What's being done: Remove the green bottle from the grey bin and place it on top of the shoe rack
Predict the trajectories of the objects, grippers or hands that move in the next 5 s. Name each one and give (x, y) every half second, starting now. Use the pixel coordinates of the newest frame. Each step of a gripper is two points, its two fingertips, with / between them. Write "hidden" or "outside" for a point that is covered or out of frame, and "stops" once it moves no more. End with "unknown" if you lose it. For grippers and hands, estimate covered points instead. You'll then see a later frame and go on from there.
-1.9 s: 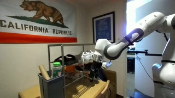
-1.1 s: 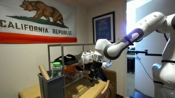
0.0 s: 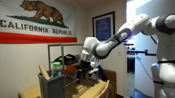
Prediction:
gripper: (83, 78)/(78, 83) (73, 75)/(67, 80) (65, 68)/(59, 73) (60, 64)/(52, 69) (58, 60)/(49, 65) (60, 59)/(52, 64) (60, 60)/(52, 66) (60, 61)/(52, 67) (58, 62)/(54, 65) (58, 62)/(55, 64) (58, 62)/(53, 65)

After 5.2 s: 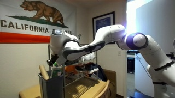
gripper: (59, 61)/(52, 66) (59, 61)/(51, 67) (59, 61)/(51, 67) (60, 61)/(51, 67) (60, 62)/(51, 67) (59, 62)/(50, 65) (61, 62)/(51, 65) (62, 62)/(52, 65) (63, 64)/(53, 68) (63, 64)/(53, 67) (61, 65)/(51, 67)

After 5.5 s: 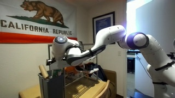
green bottle: (57, 71) (57, 71) (56, 71) (54, 71) (52, 69) (51, 64) (49, 59) (49, 52) (55, 45) (61, 39) (66, 33)
gripper: (60, 64)/(50, 66) (59, 64)/(52, 66) (58, 65)/(51, 66) (55, 64)/(48, 66) (54, 60)/(46, 62) (52, 55)/(45, 56) (50, 50)/(42, 52) (50, 42)/(42, 43) (55, 30)/(47, 29) (62, 25)/(55, 24) (69, 27)/(63, 27)

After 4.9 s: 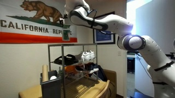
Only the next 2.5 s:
green bottle: (66, 33) (69, 34) (71, 35) (74, 36) stops
gripper: (68, 27)/(62, 26) (72, 30)/(67, 30) (76, 31)/(69, 31) (78, 31)/(71, 31) (77, 31)/(69, 32) (78, 33)/(70, 34)

